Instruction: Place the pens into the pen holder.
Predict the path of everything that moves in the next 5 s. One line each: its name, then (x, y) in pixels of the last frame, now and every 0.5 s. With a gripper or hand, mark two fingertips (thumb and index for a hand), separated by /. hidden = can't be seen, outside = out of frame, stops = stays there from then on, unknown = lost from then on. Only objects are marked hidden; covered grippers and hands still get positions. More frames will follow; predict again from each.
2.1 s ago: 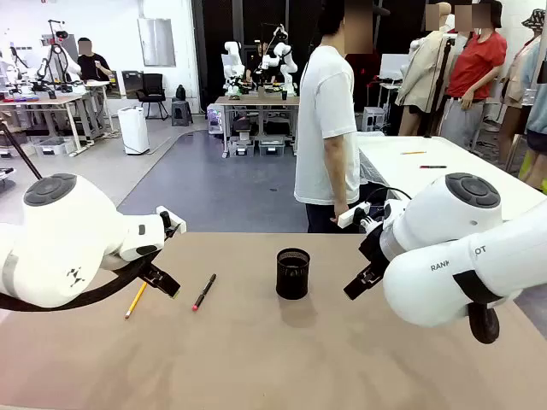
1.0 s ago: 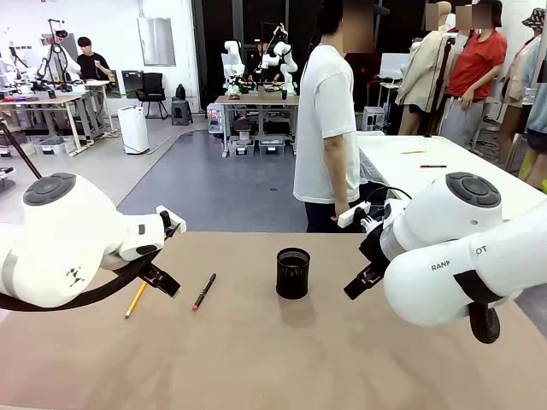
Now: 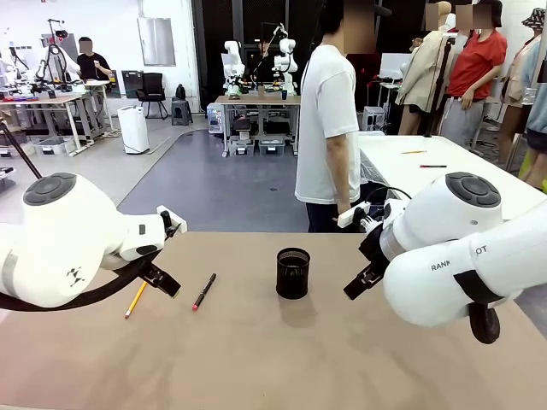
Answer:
robot's left gripper: (175, 294)/(148, 276) (184, 278)/(161, 254) (195, 261)/(179, 231) (194, 263)/(178, 233) (194, 262)/(179, 232) (196, 285)/(188, 255) (161, 251)/(158, 228) (142, 228)/(137, 207) (134, 227)/(129, 207) (121, 209)/(117, 189) (118, 204)/(114, 184)
robot's right gripper: (375, 275)/(347, 296) (358, 279)/(330, 298) (372, 253)/(349, 270) (399, 238)/(383, 255) (395, 240)/(378, 258) (393, 239)/(378, 258) (391, 209)/(380, 226) (416, 193)/(411, 209) (431, 190)/(426, 206) (440, 182)/(437, 196) (447, 185)/(444, 198)

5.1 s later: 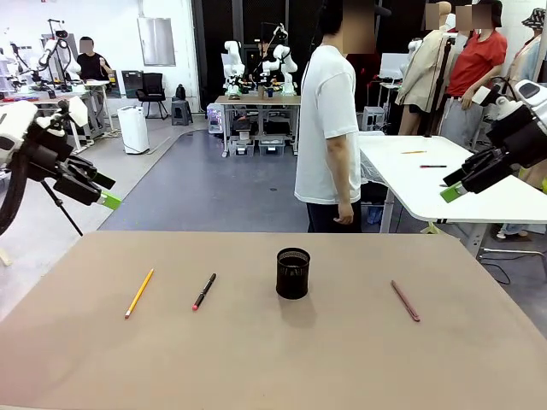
yellow pencil: (414, 152) (414, 152) (414, 152) (414, 152) (414, 152) (410, 153) (410, 130) (400, 126) (390, 129) (394, 135) (396, 140)
hand on the left: (353, 219)/(346, 223) (354, 220)/(347, 224) (352, 220)/(346, 224) (351, 220)/(345, 224) (349, 220)/(342, 224) (349, 219)/(342, 223) (373, 178)/(371, 185) (385, 147)/(387, 153) (392, 128)/(397, 132) (397, 133)/(401, 138) (398, 138)/(402, 143)
hand on the right: outside outside outside (384, 135)/(390, 134) (399, 145)/(411, 146) (405, 151)/(411, 152) (410, 127)/(418, 127) (398, 123)/(405, 123) (386, 125)/(391, 127) (401, 140)/(407, 141) (422, 160)/(430, 162)
robot's right gripper: (447, 185)/(444, 198) (447, 184)/(444, 197) (447, 184)/(444, 197) (447, 184)/(444, 197) (447, 184)/(444, 197) (443, 188)/(438, 199) (425, 220)/(401, 224) (434, 242)/(404, 248) (433, 248)/(402, 253) (427, 264)/(396, 268) (417, 281)/(387, 283)

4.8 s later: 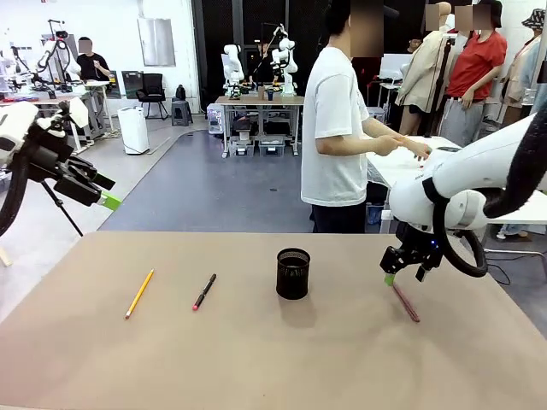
reddish-brown pen: (405, 301) (405, 301) (405, 301) (405, 301) (405, 301) (405, 301) (404, 300) (403, 300) (380, 256) (389, 224) (390, 196)
yellow pencil: (397, 140) (395, 140) (394, 135) (382, 134) (384, 135) hidden hidden (378, 132) (374, 131) (374, 136) (356, 142)
black pen with red end: (432, 167) hidden (391, 127) (383, 131) (384, 133) hidden hidden (379, 129) (378, 128) (379, 132) (355, 143)
reddish-brown pen: hidden hidden hidden hidden hidden hidden hidden (380, 134) (375, 135) (373, 138) (356, 143)
hand on the left: (398, 138)/(403, 143) (397, 138)/(400, 143) (397, 133)/(400, 140) (387, 129)/(391, 135) (391, 132)/(395, 138) (433, 179)/(438, 184) (408, 155)/(412, 160) (383, 132)/(386, 137) (374, 136)/(377, 141) (377, 139)/(380, 143) (359, 143)/(363, 147)
hand on the right: (420, 158)/(428, 159) (426, 164)/(433, 166) (398, 137)/(403, 139) (379, 131)/(384, 132) (380, 134)/(385, 136) (374, 137)/(377, 141) (377, 133)/(380, 135) (379, 129)/(384, 129) (376, 126)/(382, 127) (375, 133)/(380, 136) (353, 138)/(358, 143)
robot's right gripper: (420, 279)/(390, 282) (414, 284)/(384, 285) (412, 288)/(382, 290) (415, 288)/(384, 292) (415, 289)/(384, 293) (409, 288)/(390, 292) (400, 289)/(396, 290) (390, 285)/(387, 286) (369, 244)/(367, 244) (379, 211)/(378, 213) (387, 177)/(386, 179)

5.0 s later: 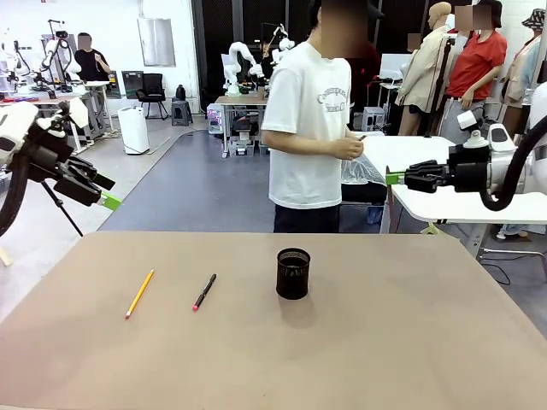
reddish-brown pen: (390, 196) (388, 196) (380, 196) (374, 194) (399, 193) (421, 189) stops
yellow pencil: (356, 142) (322, 156) (336, 168) (355, 172) (351, 176) (326, 179) (338, 184) (359, 189) (340, 187) (322, 184) (303, 210)
black pen with red end: (355, 143) (319, 156) (287, 173) (281, 223) (288, 263) (290, 267) stops
reddish-brown pen: (356, 143) (324, 157) (336, 168) (355, 173) (349, 176) (322, 179) (299, 202) (277, 230) (283, 247) (288, 265) (291, 272)
hand on the left: (359, 143)/(363, 147) (314, 153)/(317, 158) (277, 164)/(279, 170) (275, 204)/(276, 211) (288, 234)/(287, 243) (307, 184)/(306, 191) (291, 190)/(290, 197) (267, 209)/(265, 216) (285, 196)/(285, 203) (304, 184)/(306, 190) (297, 197)/(299, 204)
hand on the right: (353, 138)/(358, 143) (321, 154)/(318, 161) (334, 164)/(328, 173) (355, 168)/(348, 176) (350, 171)/(345, 179) (325, 175)/(320, 182) (336, 179)/(332, 188) (356, 184)/(353, 194) (341, 185)/(337, 193) (326, 185)/(322, 192) (334, 202)/(335, 206)
robot's right gripper: (387, 177)/(386, 179) (385, 178)/(385, 179) (379, 177)/(378, 179) (368, 174)/(368, 175) (401, 175)/(401, 176) (425, 169)/(425, 171) stops

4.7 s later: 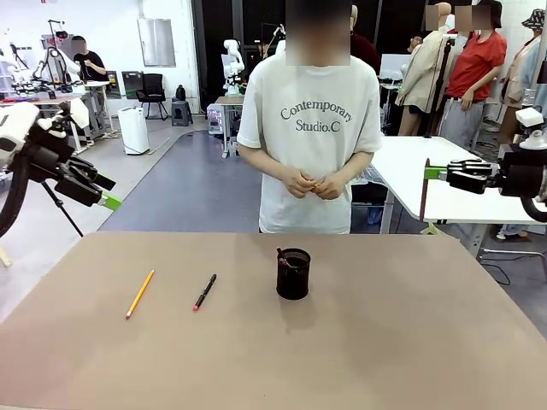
reddish-brown pen: (425, 190) (425, 190) (425, 190) (425, 190) (425, 190) (425, 190) (417, 188) (371, 210) (338, 226) (316, 233) (305, 230)
yellow pencil: (315, 184) (296, 227) (286, 256) (288, 264) (290, 268) stops
hand on the left: (311, 179)/(314, 184) (288, 210)/(289, 217) (272, 229)/(271, 236) (268, 228)/(265, 234) (270, 229)/(266, 234) (264, 226)/(261, 231) outside outside outside outside outside
hand on the right: (320, 185)/(315, 191) (344, 213)/(347, 216) (359, 229)/(366, 232) (361, 230)/(366, 234) (360, 231)/(364, 235) (355, 231)/(358, 235) outside outside outside outside outside
robot's right gripper: (425, 170)/(425, 172) (425, 170)/(425, 172) (425, 170)/(425, 172) (425, 170)/(425, 172) (425, 170)/(425, 172) (425, 170)/(425, 172) (423, 170)/(423, 171) (374, 187)/(374, 188) (330, 213)/(331, 214) (316, 219)/(316, 220) (304, 211)/(304, 212)

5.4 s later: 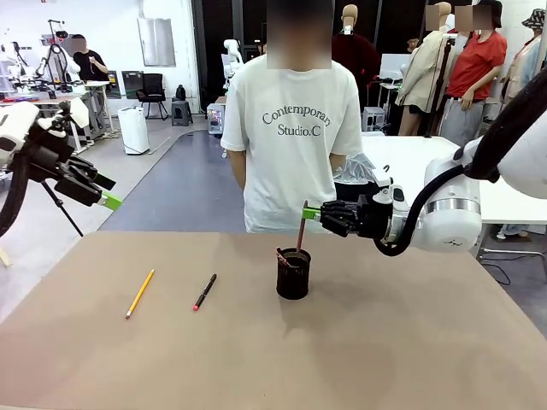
reddish-brown pen: (302, 229) (302, 230) (304, 243) (304, 257) (303, 264) stops
robot's right gripper: (302, 210)/(302, 212) (302, 211)/(302, 213) (303, 222)/(303, 224) (306, 221)/(305, 229) (311, 216)/(311, 231) (310, 219)/(312, 235) (311, 220)/(312, 236) (311, 216)/(318, 231) (325, 194)/(334, 210) (356, 182)/(364, 197) (375, 182)/(386, 194)

